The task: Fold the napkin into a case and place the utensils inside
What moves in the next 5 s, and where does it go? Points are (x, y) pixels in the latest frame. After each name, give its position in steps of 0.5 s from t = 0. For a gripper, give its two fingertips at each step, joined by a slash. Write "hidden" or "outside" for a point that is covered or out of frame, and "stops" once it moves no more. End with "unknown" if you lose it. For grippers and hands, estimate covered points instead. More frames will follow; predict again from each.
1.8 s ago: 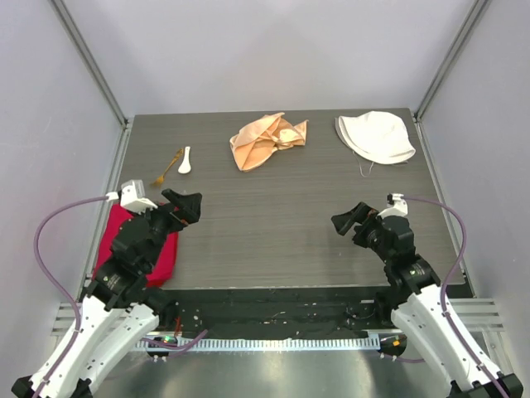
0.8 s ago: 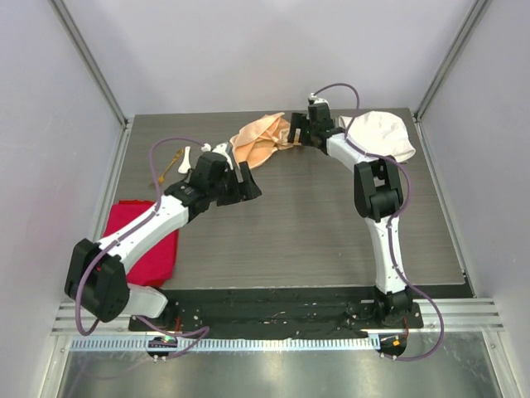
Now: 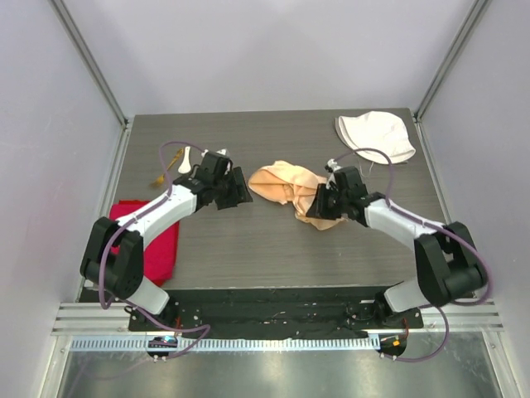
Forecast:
peach satin napkin: (298, 191) (309, 196) (311, 197) (311, 197) (311, 197) (311, 197) (311, 197) (308, 190) (297, 192) (285, 215) (294, 218)
robot's left gripper: (238, 204)/(252, 200) (278, 213)/(287, 208) (285, 211)/(293, 205) (287, 213)/(296, 205) (293, 206)/(299, 201) (295, 205)/(297, 203) (295, 205)/(295, 205) (269, 198)/(269, 198) (178, 187)/(178, 187) (165, 184)/(165, 184) (205, 149)/(205, 149)
robot's right gripper: (308, 214)/(312, 215) (329, 185)/(352, 193) (325, 185)/(345, 191) (324, 192)/(340, 200) (329, 190)/(339, 200) (329, 192)/(335, 199) (331, 192)/(332, 194) (342, 167)/(342, 167) (379, 131)/(379, 131) (420, 165)/(420, 165) (344, 139)/(344, 139)

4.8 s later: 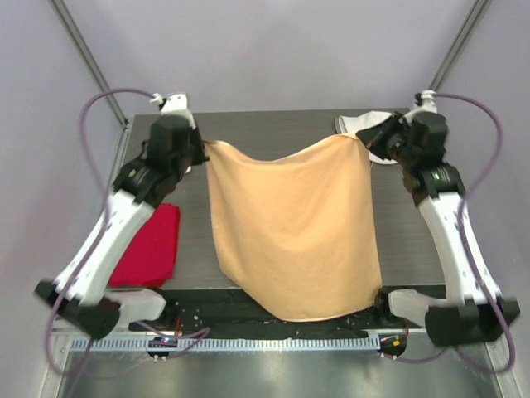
peach satin napkin: (295, 227) (292, 198) (288, 169) (284, 155) (278, 201) (285, 201) (286, 182) stops
robot's left gripper: (201, 144)/(201, 144) (225, 135)/(225, 135) (205, 98)/(205, 98) (121, 124)/(121, 124) (184, 99)/(184, 99) (223, 139)/(223, 139) (191, 117)/(214, 110) (228, 185)/(240, 180) (206, 218)/(221, 210) (214, 235)/(230, 229) (207, 238)/(223, 230)
robot's right gripper: (360, 134)/(360, 134) (327, 127)/(327, 127) (345, 111)/(345, 111) (434, 125)/(434, 125) (381, 108)/(381, 108) (328, 129)/(328, 129) (328, 120)/(348, 127) (320, 165)/(343, 173) (345, 197)/(371, 209) (367, 220)/(376, 226) (360, 227)/(371, 233)

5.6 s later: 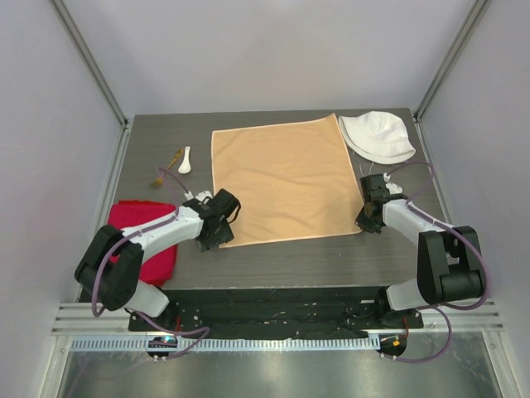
peach satin napkin: (285, 182) (284, 182) (282, 185) (279, 198) (280, 211) (280, 216) (280, 213) (286, 210) (292, 208) (276, 212) (281, 185)
robot's left gripper: (210, 247)/(225, 241) (213, 247)/(226, 240) (215, 245)/(215, 245) (205, 237)/(205, 237) (197, 247)/(197, 247) (196, 248)/(196, 248) (193, 227)/(193, 227) (163, 155)/(163, 155) (178, 126)/(178, 126) (202, 137)/(202, 137) (218, 134)/(218, 134)
robot's right gripper: (364, 229)/(364, 229) (361, 229)/(362, 230) (360, 230)/(361, 230) (362, 234)/(363, 234) (371, 252)/(372, 252) (373, 254)/(374, 255) (378, 231)/(379, 231) (425, 173)/(426, 173) (423, 145)/(424, 145) (355, 141)/(356, 141) (339, 140)/(340, 140)

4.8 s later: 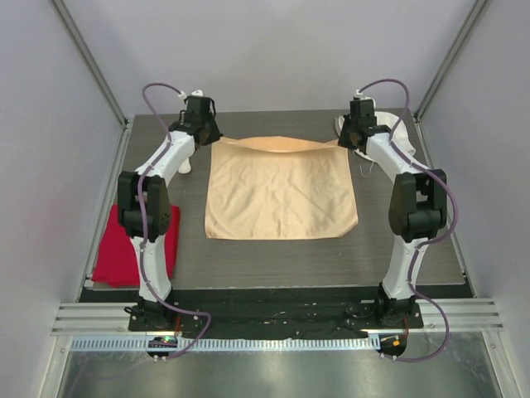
peach satin napkin: (281, 190) (281, 176) (287, 121) (287, 165) (280, 204) (284, 197) (288, 187) (289, 197) (291, 200) stops
robot's left gripper: (216, 136)/(216, 136) (216, 127)/(216, 127) (159, 60)/(159, 60) (132, 85)/(132, 85) (202, 117)/(202, 117) (217, 142)/(217, 142) (210, 155)/(210, 155) (215, 208)/(215, 208) (218, 213)/(218, 213) (223, 217)/(223, 217) (219, 225)/(219, 225)
robot's right gripper: (342, 143)/(343, 143) (344, 132)/(345, 132) (425, 81)/(425, 81) (452, 111)/(454, 110) (365, 123)/(366, 124) (344, 137)/(344, 137) (354, 158)/(355, 158) (360, 195)/(361, 195) (362, 207)/(363, 207) (365, 205)/(366, 206) (364, 215)/(364, 216)

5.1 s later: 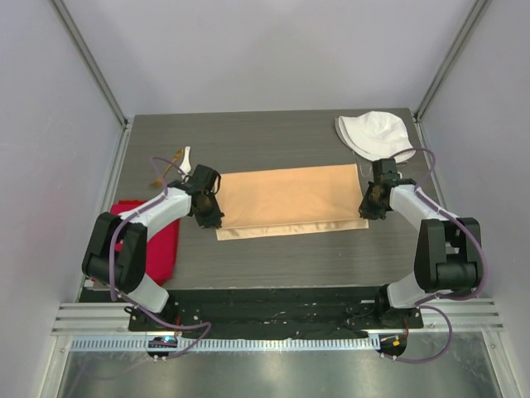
peach satin napkin: (290, 201) (290, 203) (290, 204) (290, 206) (289, 209) (289, 212) (289, 212) (290, 212) (290, 212) (290, 202) (290, 192)
robot's left gripper: (219, 226)/(219, 226) (218, 231)/(218, 231) (218, 230)/(218, 230) (217, 234)/(217, 234) (219, 241)/(219, 241) (219, 226)/(219, 226) (216, 225)/(216, 225) (218, 239)/(218, 239) (218, 228)/(218, 228) (215, 129)/(215, 129) (218, 138)/(218, 138)
robot's right gripper: (363, 216)/(364, 217) (362, 224)/(363, 224) (363, 219)/(364, 219) (364, 219)/(365, 220) (365, 227)/(365, 228) (367, 217)/(368, 217) (370, 207)/(371, 208) (367, 218)/(367, 218) (366, 214)/(366, 214) (359, 111)/(360, 112) (350, 139)/(350, 139)

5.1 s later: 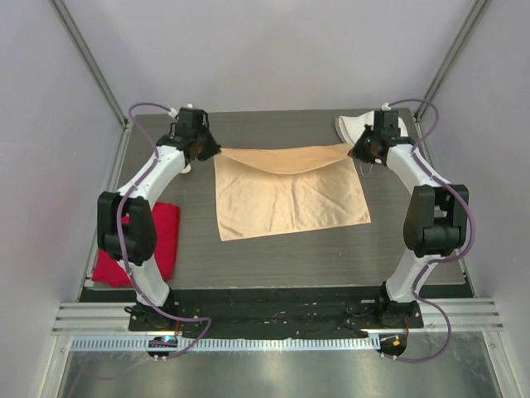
peach satin napkin: (290, 191) (290, 199) (292, 200) (294, 202) (294, 203) (293, 204) stops
robot's left gripper: (220, 150)/(220, 150) (218, 206)/(218, 206) (223, 219)/(223, 219) (224, 225)/(224, 225) (224, 235)/(224, 235) (225, 239)/(225, 239) (228, 239)/(228, 239) (228, 250)/(228, 250) (228, 250)/(228, 250) (220, 235)/(229, 231) (231, 245)/(231, 245)
robot's right gripper: (350, 154)/(351, 155) (360, 204)/(361, 204) (367, 213)/(368, 213) (368, 220)/(369, 220) (367, 220)/(367, 220) (366, 219)/(367, 220) (366, 219)/(367, 219) (366, 218)/(367, 219) (365, 217)/(368, 218) (364, 201)/(381, 209) (366, 219)/(369, 220)

